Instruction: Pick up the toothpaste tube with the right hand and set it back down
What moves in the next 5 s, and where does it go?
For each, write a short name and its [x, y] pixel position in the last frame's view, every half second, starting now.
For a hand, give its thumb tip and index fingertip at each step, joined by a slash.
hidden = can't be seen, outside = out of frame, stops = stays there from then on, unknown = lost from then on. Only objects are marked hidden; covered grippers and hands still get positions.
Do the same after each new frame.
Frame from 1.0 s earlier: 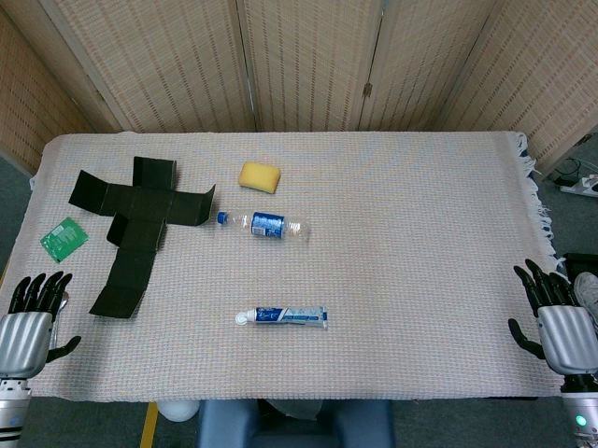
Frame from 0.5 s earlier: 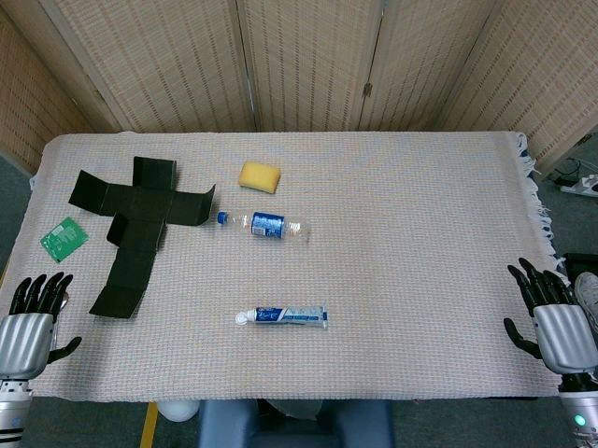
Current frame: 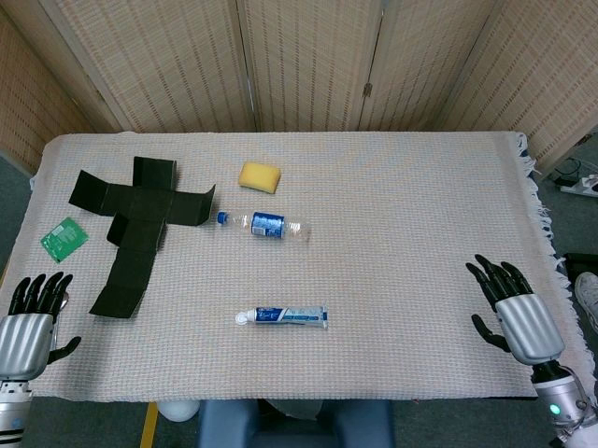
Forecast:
blue and white toothpaste tube: [283, 316] [283, 316] [283, 316] [283, 316] [280, 311] [278, 308] [278, 313] [277, 306] [272, 299] [264, 302] [259, 313]
left robot hand: [79, 338]/[72, 275] [79, 341]/[73, 277] [78, 343]/[72, 279] [76, 344]/[68, 281] [77, 346]/[70, 283] [77, 345]/[70, 282] [79, 343]/[73, 281] [106, 324]/[104, 261] [159, 308]/[167, 247] [201, 312]/[217, 252] [222, 312]/[240, 254]
right robot hand: [474, 315]/[466, 264] [384, 324]/[358, 280] [325, 327]/[292, 288] [298, 327]/[266, 289] [288, 320]/[259, 283] [287, 318]/[267, 294] [282, 320]/[267, 300] [280, 315]/[271, 296] [277, 309]/[272, 289] [268, 312]/[266, 293] [262, 323]/[259, 302]

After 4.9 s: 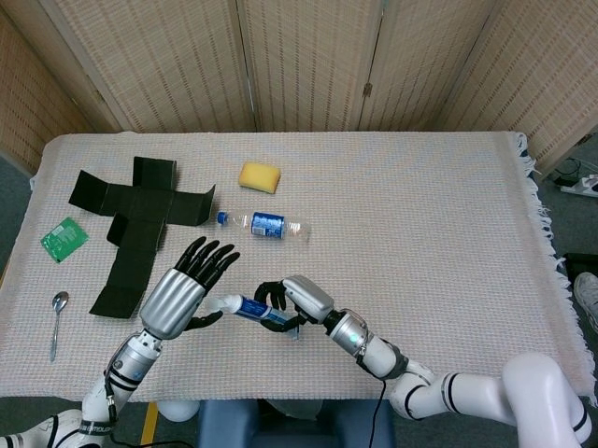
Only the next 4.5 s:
blue and white toothpaste tube: [259, 312] [262, 317] [262, 312] [243, 318] [235, 320] [234, 320] [239, 321] [276, 314] [285, 305] [291, 300]
left robot hand: [221, 313]/[239, 254] [224, 311]/[243, 253] [224, 312]/[235, 247] [242, 323]/[254, 256] [251, 323]/[263, 261] [256, 328]/[264, 265] [250, 325]/[259, 263] [216, 302]/[220, 241] [181, 294]/[169, 231] [160, 289]/[139, 225]
right robot hand: [262, 322]/[259, 301] [263, 327]/[261, 306] [263, 321]/[261, 301] [244, 329]/[241, 307] [237, 333]/[234, 309] [238, 335]/[233, 309] [241, 333]/[236, 310] [278, 322]/[268, 302] [318, 287]/[305, 267] [343, 266]/[327, 245]

